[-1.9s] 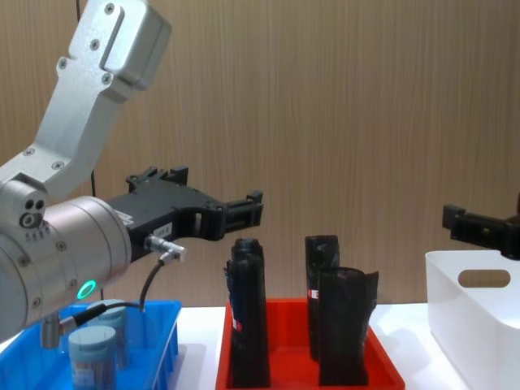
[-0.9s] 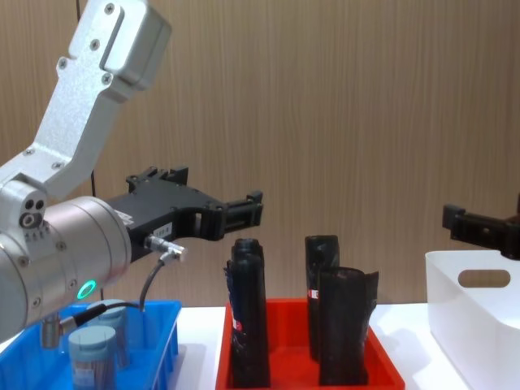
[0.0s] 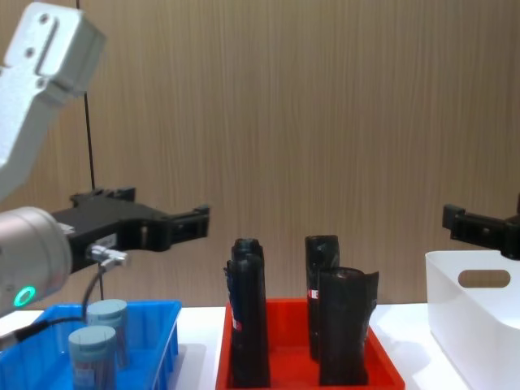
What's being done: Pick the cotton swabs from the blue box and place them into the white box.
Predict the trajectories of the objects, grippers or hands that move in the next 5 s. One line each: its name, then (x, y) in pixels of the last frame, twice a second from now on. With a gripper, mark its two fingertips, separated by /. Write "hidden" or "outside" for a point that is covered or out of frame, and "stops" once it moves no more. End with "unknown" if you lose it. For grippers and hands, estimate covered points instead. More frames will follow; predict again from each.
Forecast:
clear swab jar with blue lid: (93, 363) (93, 363) (93, 363) (93, 363) (93, 363) (93, 363) (93, 363) (94, 363) (97, 356) (91, 330) (99, 289)
left gripper: (131, 194)/(205, 213) (73, 232)/(149, 241) (55, 266)/(128, 271) (57, 295)/(125, 297) (57, 311)/(119, 315) (50, 319)/(115, 325) (56, 330)/(119, 337) (67, 335)/(125, 342) (82, 334)/(122, 338) (71, 308)/(117, 313) (78, 265)/(126, 272)

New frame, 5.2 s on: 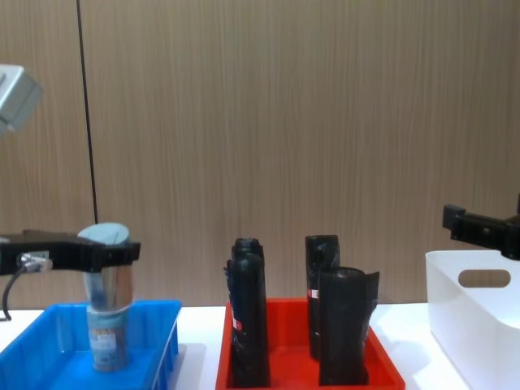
clear swab jar with blue lid: (106, 268) (145, 243) (188, 238) (224, 246) (238, 255) (240, 261) (242, 266) stops
left gripper: (85, 243)/(133, 251) (121, 215)/(168, 227) (161, 206)/(206, 222) (199, 208)/(236, 231) (216, 212)/(247, 241) (221, 215)/(247, 246) (225, 218)/(248, 251) stops
right gripper: (450, 216)/(518, 204) (450, 216)/(518, 204) (450, 216)/(518, 204) (450, 216)/(518, 204) (444, 219)/(513, 204) (433, 223)/(503, 204) (417, 230)/(484, 207) (379, 248)/(436, 218) (325, 277)/(375, 239) (288, 296)/(338, 254) (256, 309)/(307, 265)

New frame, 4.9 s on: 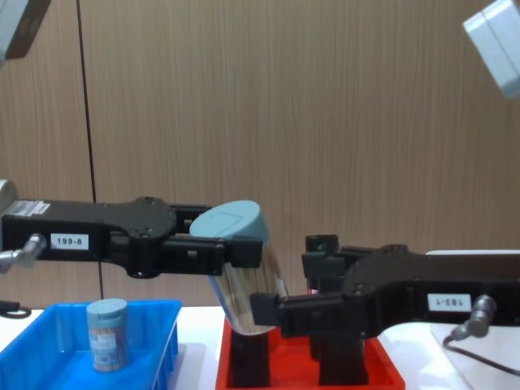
clear swab jar with blue lid: (242, 266) (242, 266) (242, 266) (240, 268) (238, 270) (254, 264) (271, 258) (364, 231) (457, 204) (492, 287) (518, 353)
right gripper: (262, 309)/(312, 265) (235, 310)/(288, 265) (208, 307)/(262, 263) (206, 308)/(252, 267) (204, 308)/(243, 270) (222, 302)/(260, 265) (240, 297)/(276, 261) (334, 263)/(375, 235) (428, 229)/(473, 210) (460, 244)/(499, 226) (484, 256)/(518, 239)

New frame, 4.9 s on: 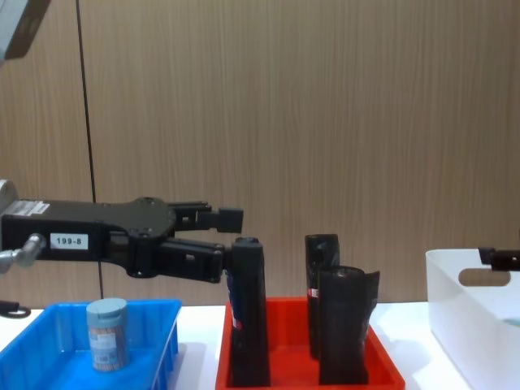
left gripper: (232, 220)/(249, 259) (235, 221)/(258, 259) (238, 222)/(267, 259) (241, 219)/(280, 256) (238, 215)/(288, 250) (230, 207)/(289, 240) (215, 195)/(280, 225) (199, 184)/(269, 211) (185, 175)/(260, 199) stops
right gripper: (485, 256)/(518, 239) (480, 258)/(518, 240) (474, 260)/(518, 242) (462, 256)/(518, 235) (452, 241)/(518, 223) (449, 222)/(518, 208) (450, 217)/(518, 204) (450, 217)/(518, 204) (448, 217)/(518, 205) (440, 224)/(511, 209) (419, 240)/(487, 223)

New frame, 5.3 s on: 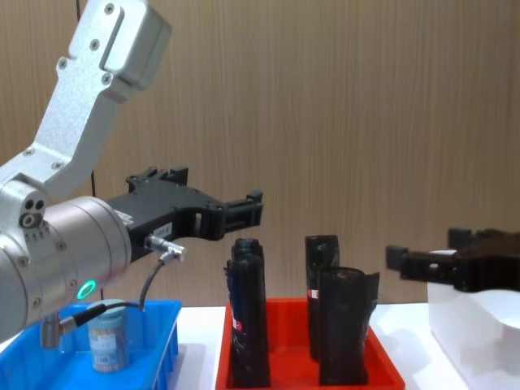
black garbage bag roll: (345, 325) (345, 325) (345, 325) (345, 325) (346, 318) (347, 299) (348, 281) (375, 230) (428, 176) (485, 174) (514, 212)
right gripper: (394, 258)/(456, 239) (356, 283)/(415, 261) (337, 301)/(392, 278) (323, 311)/(376, 287) (318, 304)/(368, 281) (321, 280)/(367, 259) (325, 256)/(367, 237) (353, 201)/(394, 186) (405, 145)/(447, 134) (462, 145)/(501, 135) (496, 170)/(518, 160)

